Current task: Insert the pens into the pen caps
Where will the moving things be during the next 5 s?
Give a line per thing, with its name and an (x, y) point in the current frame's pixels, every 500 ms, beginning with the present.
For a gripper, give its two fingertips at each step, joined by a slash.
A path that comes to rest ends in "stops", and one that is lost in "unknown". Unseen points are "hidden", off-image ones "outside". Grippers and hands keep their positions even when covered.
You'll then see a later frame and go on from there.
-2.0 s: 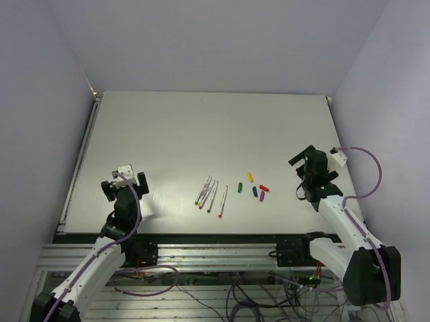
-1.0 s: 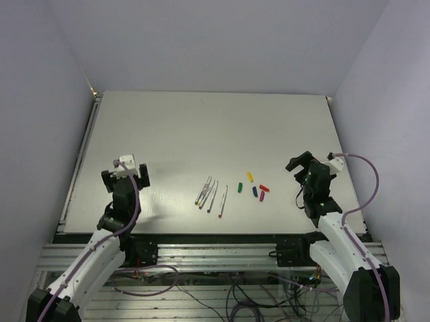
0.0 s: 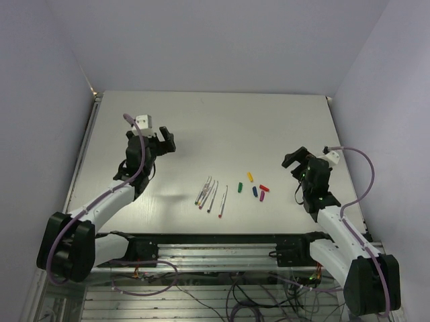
robot's left gripper: (151, 137)/(172, 135) (161, 136)/(181, 136) (170, 133)/(189, 137) (186, 125)/(205, 132) (186, 145)/(206, 154) (184, 164)/(202, 170) (189, 178)/(205, 185) (190, 185)/(204, 191) (190, 185)/(203, 191) (191, 185)/(201, 190) (195, 187)/(197, 188)
robot's right gripper: (287, 155)/(305, 167) (294, 148)/(312, 162) (300, 147)/(319, 160) (267, 136)/(288, 141) (259, 138)/(282, 143) (291, 138)/(303, 144) (290, 146)/(299, 151) (288, 150)/(298, 155) (286, 151)/(296, 156) stops

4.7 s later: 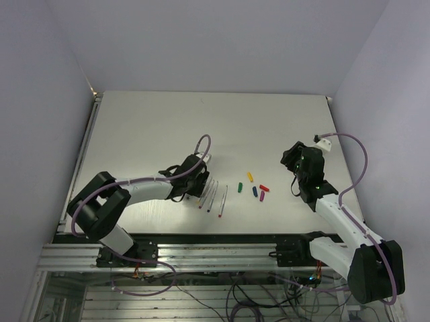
white pen with green end: (197, 186) (197, 186) (198, 184) (198, 175) hidden (198, 167) (199, 167) (199, 167) (199, 166) (206, 166) (213, 167)
robot's left gripper: (191, 186)/(202, 191) (195, 188)/(196, 188) (196, 188)/(196, 188) (198, 172)/(199, 173) (198, 168)/(198, 169) (197, 168)/(197, 168) (198, 169)/(199, 169) (198, 170)/(199, 170) (198, 169)/(199, 169) (200, 169)/(201, 169) (222, 171)/(223, 172)
robot's right gripper: (285, 152)/(295, 157) (286, 152)/(296, 158) (281, 157)/(286, 159) (253, 173)/(259, 173) (240, 178)/(245, 178) (238, 179)/(243, 179) (238, 182)/(244, 182) (238, 183)/(243, 183) (239, 185)/(240, 185) (239, 176)/(241, 176) (243, 141)/(245, 141)

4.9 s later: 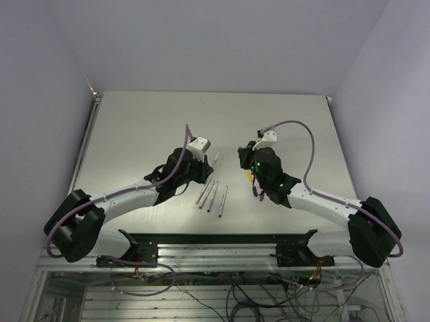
white pen with green end: (212, 167) (219, 166) (227, 164) (232, 163) (231, 163) (226, 163) (220, 160) (212, 154) (201, 146) hidden (187, 156)
green pen cap: hidden hidden hidden (241, 141) (237, 143) (229, 147) (223, 144) (214, 138) (202, 130) hidden hidden
robot's left gripper: (212, 170)/(213, 170) (229, 170)/(229, 170) (231, 167)/(232, 168) (232, 167)/(232, 167) (231, 165)/(231, 165) (226, 165)/(227, 165) (220, 161)/(221, 162) (214, 153)/(214, 153) (199, 146)/(199, 146) (187, 147)/(188, 147) (187, 154)/(188, 154)
robot's right gripper: (240, 150)/(242, 150) (248, 137)/(249, 137) (246, 137)/(247, 137) (243, 138)/(244, 138) (239, 140)/(240, 140) (231, 145)/(232, 145) (224, 145)/(225, 144) (218, 146)/(225, 145) (235, 127)/(254, 129) (259, 132)/(279, 139) (256, 143)/(272, 145)

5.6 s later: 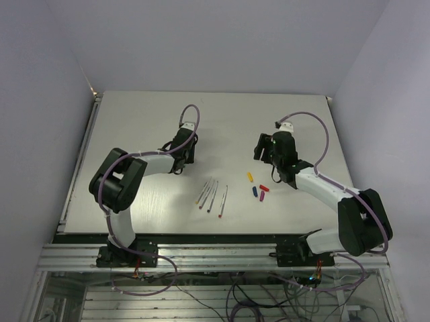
robot's left gripper: (183, 155)/(190, 155) (184, 151)/(192, 152) (193, 171)/(200, 173) (194, 175)/(200, 176) (199, 180)/(205, 183) (201, 187)/(208, 190) (202, 188)/(205, 190) (204, 189)/(204, 189) (205, 184)/(205, 184) stops
robot's right gripper: (255, 149)/(270, 151) (256, 155)/(269, 157) (256, 158)/(269, 159) (255, 158)/(268, 159) (254, 158)/(267, 159) (253, 158)/(266, 160) (253, 160)/(266, 161) (251, 165)/(263, 165) (245, 172)/(255, 172) (246, 177)/(254, 175) (246, 176)/(251, 175)

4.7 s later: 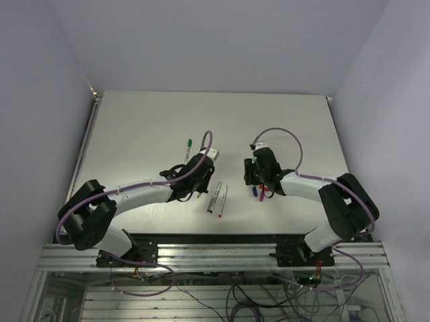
white pen with yellow end: (206, 183) (206, 183) (209, 180) (223, 166) (232, 160) (237, 157) (237, 157) (232, 158) (228, 156) (225, 155) (224, 153)
yellow pen cap: hidden hidden hidden (249, 139) (248, 134) (246, 134) (244, 136) (238, 140) (233, 139) (228, 138) (227, 138)
robot's left gripper: (207, 183)/(207, 183) (207, 183)/(207, 183) (210, 181)/(210, 181) (225, 166)/(225, 166) (233, 161)/(233, 161) (238, 159)/(238, 159) (237, 159)/(237, 159) (234, 158)/(234, 158) (229, 155)/(229, 155) (226, 152)/(226, 152) (224, 152)/(224, 152)
robot's right gripper: (245, 177)/(253, 176) (248, 174)/(249, 174) (247, 168)/(248, 168) (247, 138)/(249, 138) (250, 132)/(251, 132) (248, 132)/(249, 132) (246, 133)/(247, 133) (239, 138)/(240, 138) (233, 140)/(234, 139) (228, 138)/(229, 138) (226, 138)/(227, 138)

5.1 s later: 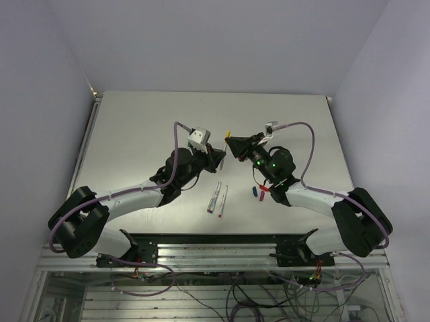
white pen with yellow end: (224, 153) (220, 143) (203, 145) (202, 151) (200, 157) stops
white pen with blue end: (216, 198) (216, 198) (216, 198) (216, 198) (216, 198) (216, 198) (216, 198) (216, 198) (216, 198) (217, 198) (232, 202)
white pen with red end: (223, 201) (223, 201) (223, 201) (223, 201) (223, 201) (223, 201) (223, 201) (223, 201) (223, 201) (224, 201) (234, 204)
yellow pen cap: (227, 138) (222, 127) hidden hidden hidden hidden hidden hidden (202, 144) stops
robot's left gripper: (224, 151)/(224, 151) (219, 142)/(219, 142) (206, 147)/(206, 147) (201, 154)/(201, 154) (200, 155)/(201, 155) (196, 155)/(203, 155) (197, 141)/(205, 142) (204, 176)/(211, 179) (207, 189)/(214, 192) (208, 194)/(215, 197) (207, 196)/(211, 198)
robot's right gripper: (226, 138)/(229, 138) (236, 133)/(247, 130) (243, 141)/(257, 140) (251, 148)/(265, 149) (250, 151)/(265, 153) (250, 153)/(264, 154) (247, 152)/(268, 155) (254, 154)/(276, 158) (257, 155)/(279, 161) (258, 156)/(279, 162) (259, 159)/(280, 165)

